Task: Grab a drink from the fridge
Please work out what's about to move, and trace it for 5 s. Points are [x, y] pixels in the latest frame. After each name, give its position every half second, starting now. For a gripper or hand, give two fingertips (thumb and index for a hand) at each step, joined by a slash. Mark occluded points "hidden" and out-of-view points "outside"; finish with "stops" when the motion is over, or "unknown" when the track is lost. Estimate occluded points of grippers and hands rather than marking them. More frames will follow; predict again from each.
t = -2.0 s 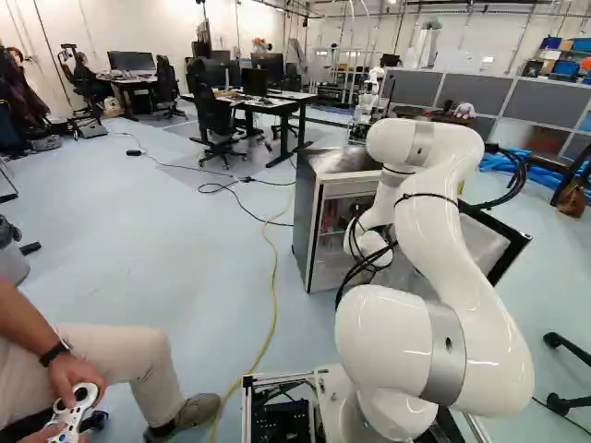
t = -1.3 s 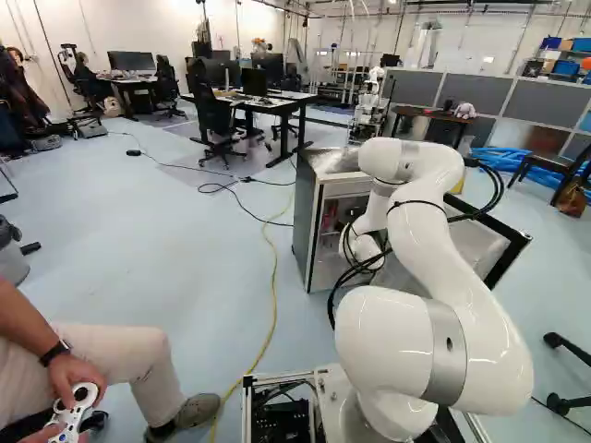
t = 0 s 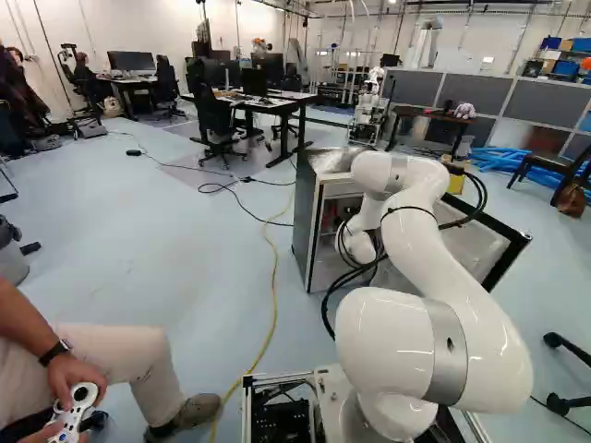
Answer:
human hand on the right: [67, 408]/[96, 403] [70, 403]/[96, 404] [73, 397]/[97, 405] [70, 400]/[97, 405] [66, 407]/[96, 404] [66, 408]/[96, 404] [66, 408]/[96, 404] [68, 403]/[96, 404] [72, 398]/[97, 404] [70, 403]/[96, 404] [68, 405]/[96, 404]

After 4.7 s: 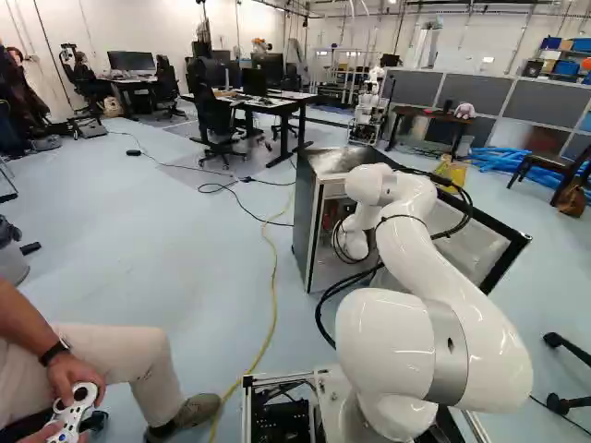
human hand on the left: [63, 424]/[86, 436] [60, 428]/[86, 436] [57, 432]/[86, 436] [54, 437]/[86, 437] [54, 437]/[85, 437] [56, 435]/[85, 437] stops
human hand on the right: [69, 404]/[96, 404] [67, 405]/[96, 404] [66, 406]/[96, 404] [64, 407]/[96, 404] [63, 407]/[96, 404] [60, 407]/[95, 404] stops

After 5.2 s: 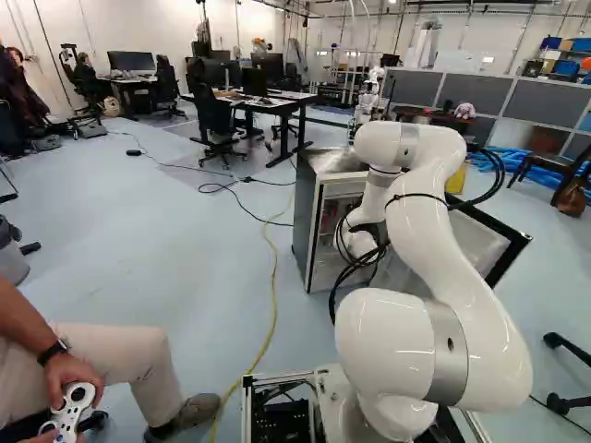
robot's right gripper: [353, 226]/[362, 227] [353, 230]/[362, 232] [352, 232]/[362, 234] [353, 230]/[363, 232] [353, 227]/[364, 229] [354, 224]/[365, 226] [354, 220]/[366, 222] [355, 210]/[366, 211] [356, 199]/[368, 201] [357, 191]/[370, 193] [358, 183]/[371, 185]

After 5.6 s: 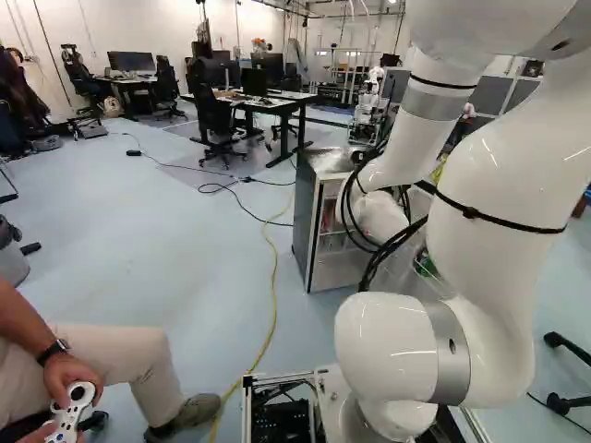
robot's right gripper: [358, 177]/[370, 179] [357, 172]/[369, 174] [356, 167]/[368, 169] [354, 163]/[367, 165] [351, 167]/[363, 168] [350, 160]/[361, 161] [348, 154]/[359, 155] [346, 152]/[357, 153] [345, 150]/[356, 151] [344, 149]/[354, 151] [340, 149]/[351, 150]

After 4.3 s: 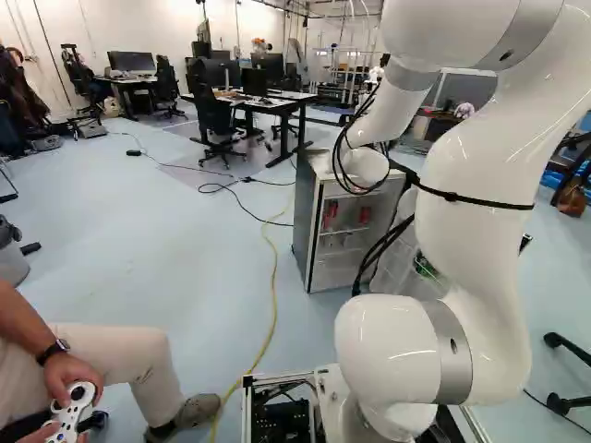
human hand on the right: [66, 404]/[94, 403] [66, 403]/[94, 403] [66, 403]/[94, 402] [66, 404]/[94, 402] [64, 405]/[94, 402] [62, 406]/[94, 403] [60, 406]/[94, 403] [57, 407]/[95, 403] [54, 407]/[95, 403] [54, 410]/[95, 403] [54, 414]/[95, 403]
robot's right gripper: [344, 150]/[355, 151] [342, 149]/[352, 150] [338, 149]/[349, 150] [336, 148]/[346, 149] [333, 151]/[343, 152] [332, 155]/[342, 156] [331, 158]/[342, 159] [323, 157]/[352, 160] [323, 161]/[356, 164] [327, 165]/[361, 168] [339, 171]/[375, 175]

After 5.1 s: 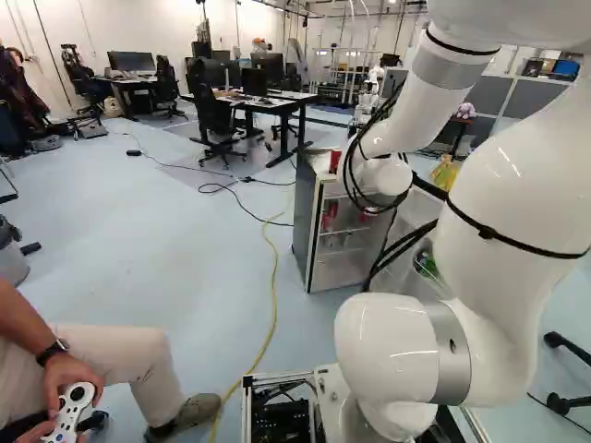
robot's right gripper: [342, 172]/[378, 177] [355, 178]/[392, 184] [366, 185]/[405, 193] [377, 188]/[417, 197] [389, 182]/[430, 192] [401, 177]/[442, 187] [412, 176]/[454, 187] [425, 176]/[466, 188] [437, 175]/[479, 188] [450, 176]/[493, 190] [463, 181]/[507, 196]

